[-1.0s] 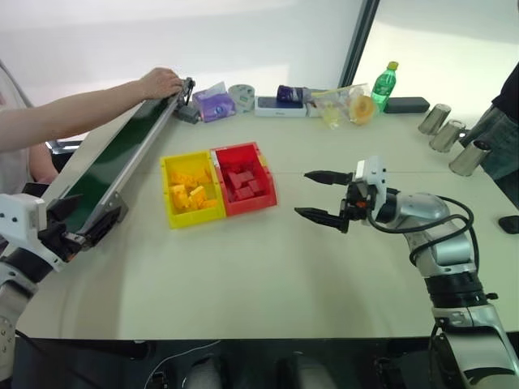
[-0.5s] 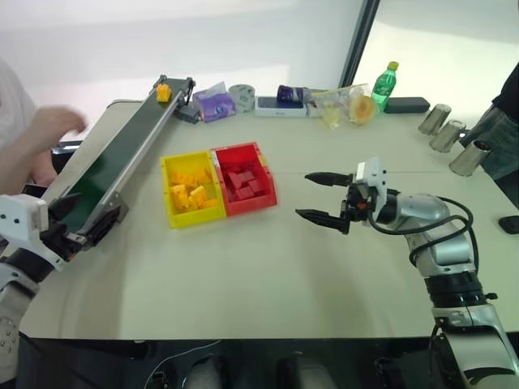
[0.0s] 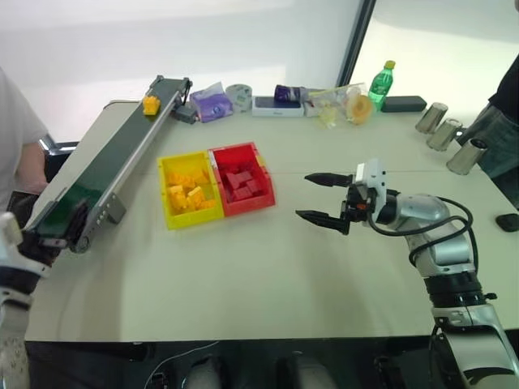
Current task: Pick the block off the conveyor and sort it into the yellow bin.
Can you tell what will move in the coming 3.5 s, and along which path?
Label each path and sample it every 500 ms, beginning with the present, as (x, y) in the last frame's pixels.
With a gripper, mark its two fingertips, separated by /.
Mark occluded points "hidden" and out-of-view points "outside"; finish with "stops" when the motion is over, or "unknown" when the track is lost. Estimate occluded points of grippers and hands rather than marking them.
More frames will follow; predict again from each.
yellow toy block: (151, 105) (142, 120) (129, 137) (114, 158) (94, 181) (76, 201) (95, 194) (134, 173)
left gripper: (42, 212)/(85, 200) (36, 223)/(85, 218) (37, 217)/(88, 214) (46, 201)/(91, 201) (55, 202)/(94, 203) (56, 202)/(90, 206) (81, 189)/(107, 196) (119, 174)/(145, 177)

